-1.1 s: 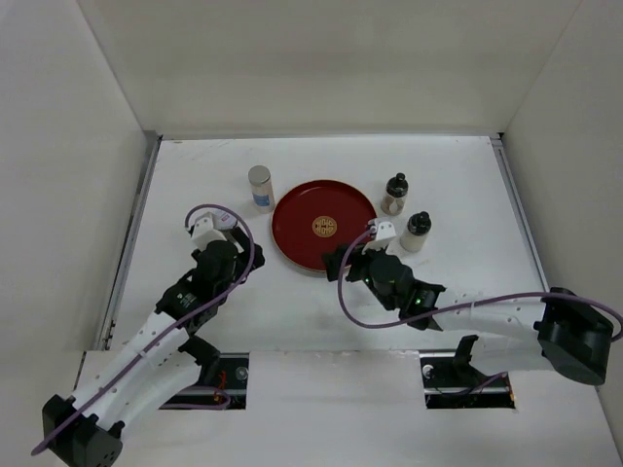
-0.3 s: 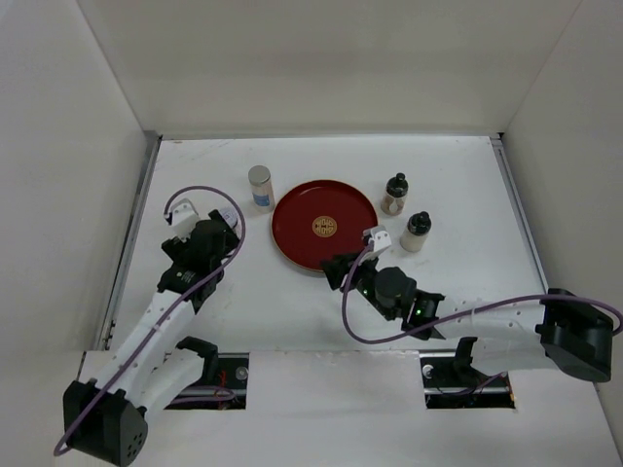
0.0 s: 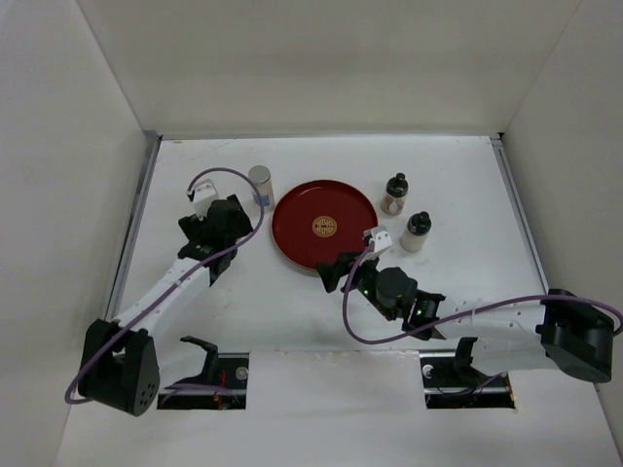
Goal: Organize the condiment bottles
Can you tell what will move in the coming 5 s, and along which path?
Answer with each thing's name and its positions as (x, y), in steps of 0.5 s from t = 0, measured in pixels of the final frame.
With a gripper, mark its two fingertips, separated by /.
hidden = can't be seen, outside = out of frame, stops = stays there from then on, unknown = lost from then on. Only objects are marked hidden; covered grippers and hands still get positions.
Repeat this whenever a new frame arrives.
small dark jar with white lid: hidden hidden (242, 226) (301, 206) (308, 203) (308, 203) (308, 203) (308, 203) hidden (308, 203) (308, 203)
tall white bottle with blue label: (261, 188) (261, 188) (261, 188) (261, 188) (261, 188) hidden hidden (300, 213) (311, 230) stops
robot's left gripper: (204, 234)/(237, 220) (210, 222)/(234, 212) (223, 217)/(245, 209) (284, 197)/(306, 195) (287, 188)/(320, 185) (241, 181)/(275, 171) (245, 189)/(265, 184) (287, 202)/(310, 202) (297, 220)/(327, 222) (272, 229)/(307, 226) (255, 253)/(278, 246)
robot's right gripper: (315, 263)/(338, 254) (314, 264)/(338, 253) (314, 264)/(338, 253) (332, 250)/(357, 243) (334, 247)/(360, 241) (332, 250)/(359, 243) (331, 252)/(357, 244) (336, 246)/(362, 240) (362, 229)/(391, 229) (400, 187)/(409, 189) (385, 171)/(417, 173)

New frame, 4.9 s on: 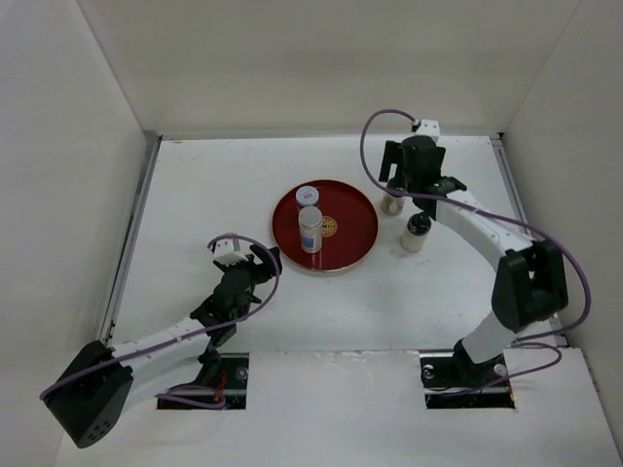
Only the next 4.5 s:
brown spice bottle with black cap: (395, 194) (395, 194) (388, 169) (346, 191) (348, 197) stops
white spice bottle with black cap: (416, 232) (416, 232) (416, 232) (416, 232) (416, 232) (415, 231) (411, 228) (366, 216) (355, 223) (354, 225)
robot's left gripper: (253, 253)/(276, 247) (262, 253)/(285, 247) (261, 254)/(284, 246) (259, 253)/(283, 245) (259, 253)/(283, 245) (260, 254)/(284, 246) (259, 255)/(285, 245) (255, 254)/(281, 243) (245, 264)/(271, 249) (247, 261)/(274, 246)
robot's right gripper: (388, 168)/(420, 172) (385, 187)/(409, 187) (381, 159)/(403, 160) (338, 184)/(359, 182) (347, 186)/(377, 183) (408, 213)/(442, 221) (407, 219)/(429, 224) (358, 202)/(381, 202) (339, 215)/(370, 213) (385, 209)/(418, 215)

